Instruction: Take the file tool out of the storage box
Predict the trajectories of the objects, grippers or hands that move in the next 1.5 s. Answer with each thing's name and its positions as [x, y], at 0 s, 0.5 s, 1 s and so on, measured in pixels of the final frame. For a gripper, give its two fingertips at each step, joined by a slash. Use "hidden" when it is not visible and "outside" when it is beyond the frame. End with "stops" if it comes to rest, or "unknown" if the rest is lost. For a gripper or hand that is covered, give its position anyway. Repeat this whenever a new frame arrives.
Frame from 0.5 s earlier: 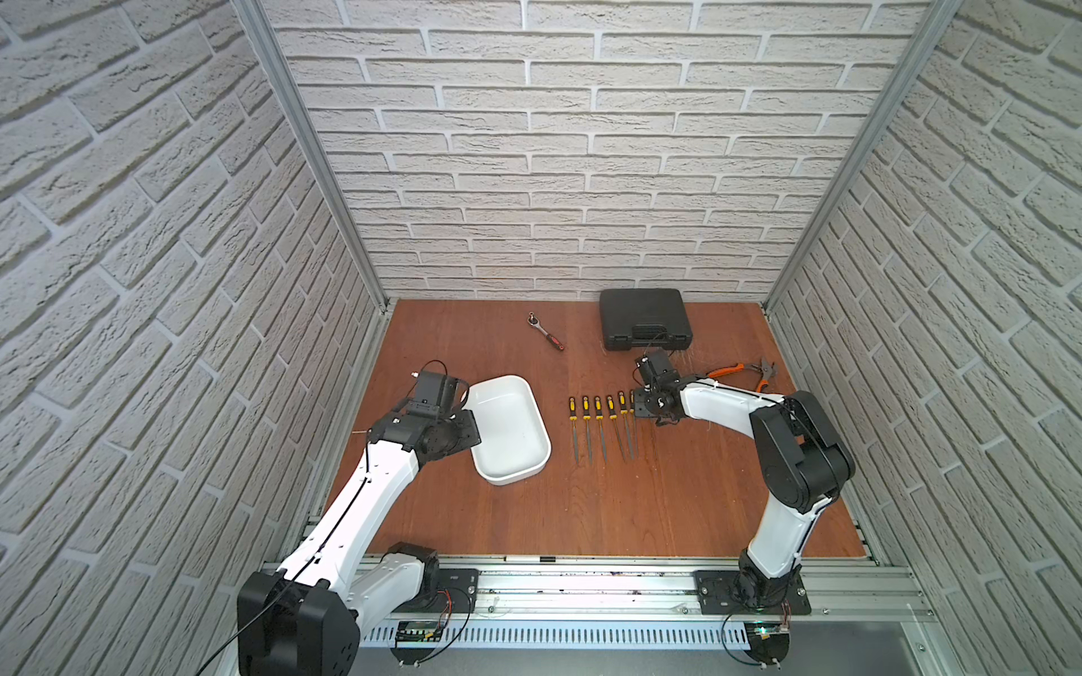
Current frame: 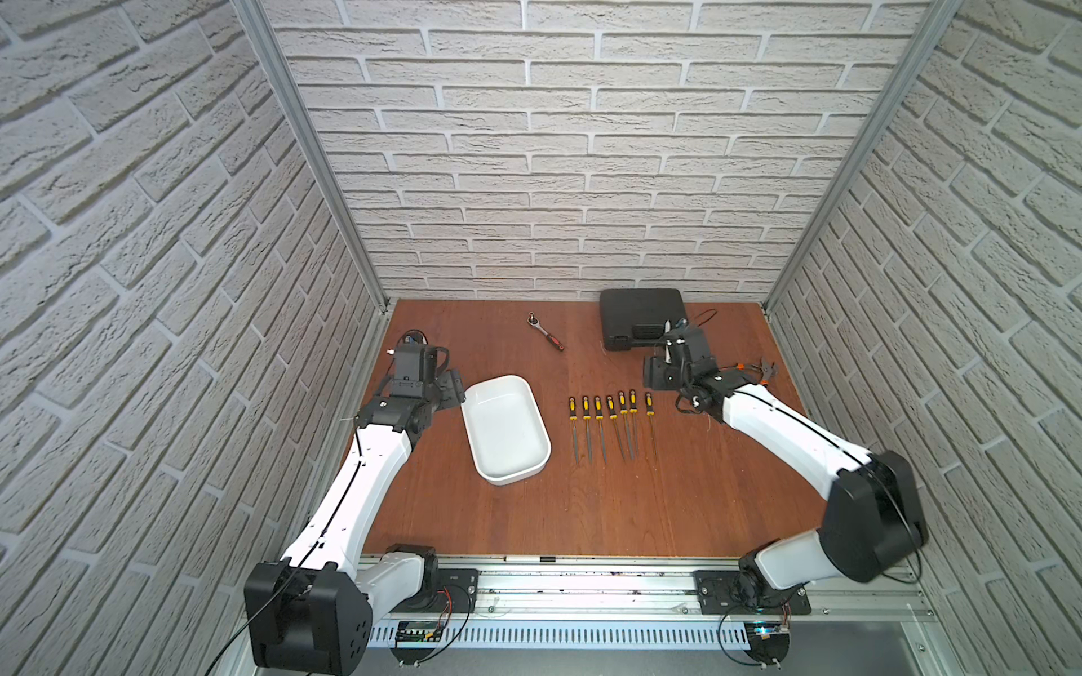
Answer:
left gripper: [404, 340]/[419, 340] [402, 353]/[414, 353] [414, 379]/[424, 379] [412, 373]/[423, 373]
right gripper: [668, 323]/[683, 321] [712, 350]/[725, 350] [710, 367]/[722, 367] [713, 365]/[726, 366]

